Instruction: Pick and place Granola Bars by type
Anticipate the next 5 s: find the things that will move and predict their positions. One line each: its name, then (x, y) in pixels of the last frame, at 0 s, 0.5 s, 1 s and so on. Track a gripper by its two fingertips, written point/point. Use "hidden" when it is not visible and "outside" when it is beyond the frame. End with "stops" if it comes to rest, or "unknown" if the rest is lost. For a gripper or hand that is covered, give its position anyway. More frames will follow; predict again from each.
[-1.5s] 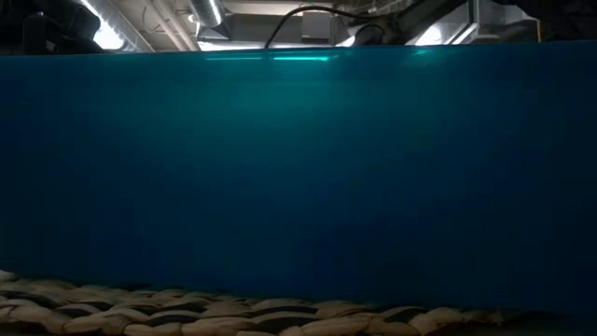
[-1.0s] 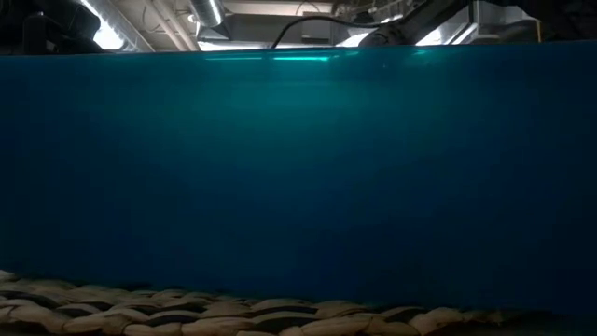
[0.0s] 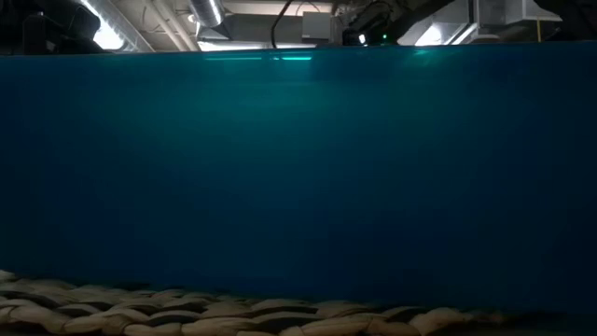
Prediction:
right gripper: (338, 131)/(366, 131) (377, 106)/(402, 106) (416, 81)/(439, 81) (450, 39)/(468, 47) (472, 54)/(498, 60) (463, 96)/(495, 96) (467, 110)/(500, 110) (472, 124)/(505, 124) (477, 137)/(507, 137) (480, 145)/(499, 145) (484, 137)/(494, 137)

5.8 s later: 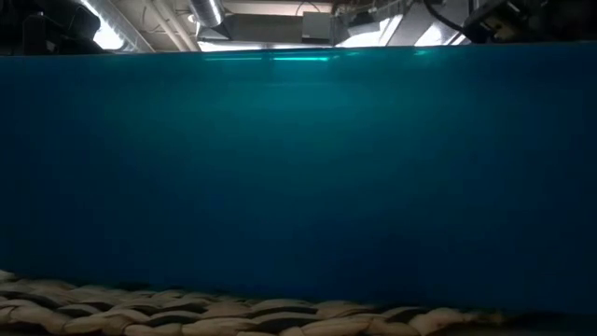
teal granola bar: hidden hidden (451, 11) (419, 13) (384, 33) hidden hidden hidden hidden hidden hidden
right gripper: (480, 107)/(488, 107) (467, 52)/(474, 54) (447, 7)/(455, 12) (409, 10)/(417, 13) (364, 34)/(370, 36) (349, 56)/(356, 58) (334, 79)/(341, 79) (338, 121)/(346, 121) (337, 138)/(348, 138) (332, 134)/(347, 134) (323, 113)/(341, 113)

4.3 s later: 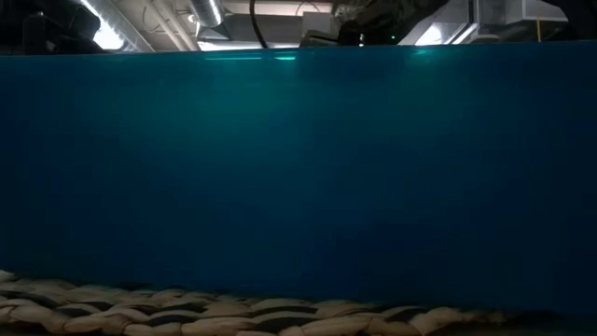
left gripper: outside outside outside outside outside outside outside outside (149, 69)/(145, 69) (157, 50)/(153, 51) (161, 25)/(157, 26)
right gripper: (336, 143)/(350, 143) (326, 122)/(344, 122) (317, 100)/(337, 100) (308, 79)/(331, 79) (313, 41)/(334, 46) outside (462, 29)/(477, 8) (472, 37)/(485, 21) (481, 45)/(493, 34) (485, 49)/(496, 39) (485, 49)/(496, 39)

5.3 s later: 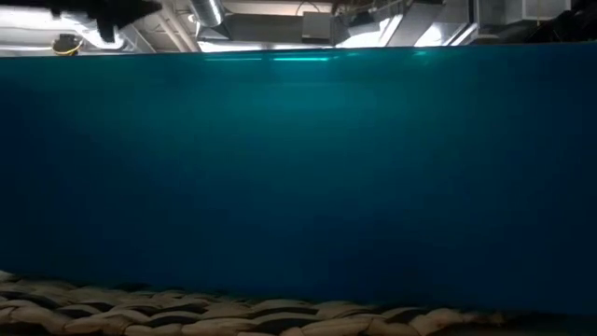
left gripper: (162, 6)/(159, 7) outside (215, 44)/(207, 49) (225, 72)/(213, 76) (235, 100)/(219, 103) (239, 119)/(222, 121) (234, 124)/(222, 127) (229, 130)/(222, 132) (241, 116)/(235, 118) (259, 76)/(253, 79) (277, 31)/(271, 35)

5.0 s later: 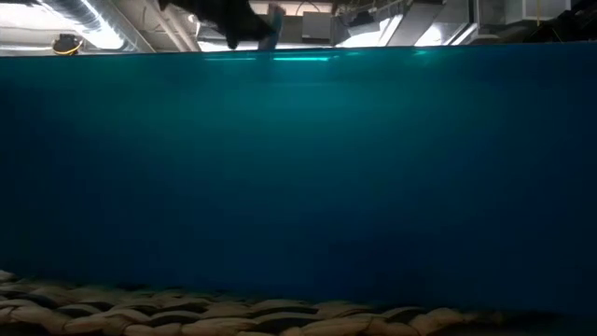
teal granola bar: (271, 31) (279, 28) (287, 25) hidden hidden hidden hidden hidden hidden hidden hidden
left gripper: (277, 31)/(271, 35) (284, 17)/(277, 20) (290, 3)/(282, 6) (304, 82)/(297, 84) (303, 126)/(296, 128) (314, 130)/(303, 132) (339, 118)/(321, 120) (364, 93)/(340, 96) (333, 18)/(299, 28) (320, 14)/(284, 20) (307, 70)/(275, 72)

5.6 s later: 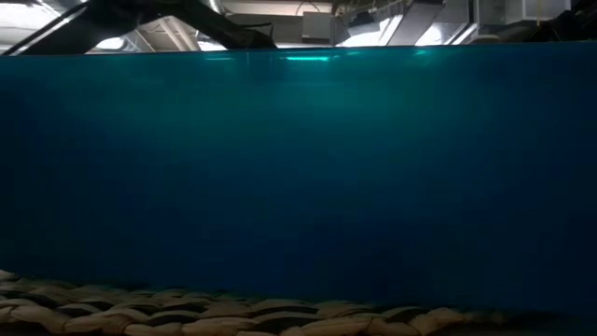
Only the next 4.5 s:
left gripper: (291, 145)/(263, 145) (279, 153)/(254, 153) (262, 158)/(248, 158) (257, 159)/(249, 159) (259, 159)/(251, 159) (276, 152)/(268, 152) (292, 123)/(285, 123) (297, 61)/(290, 61) (295, 15)/(290, 15) (298, 14)/(293, 14)

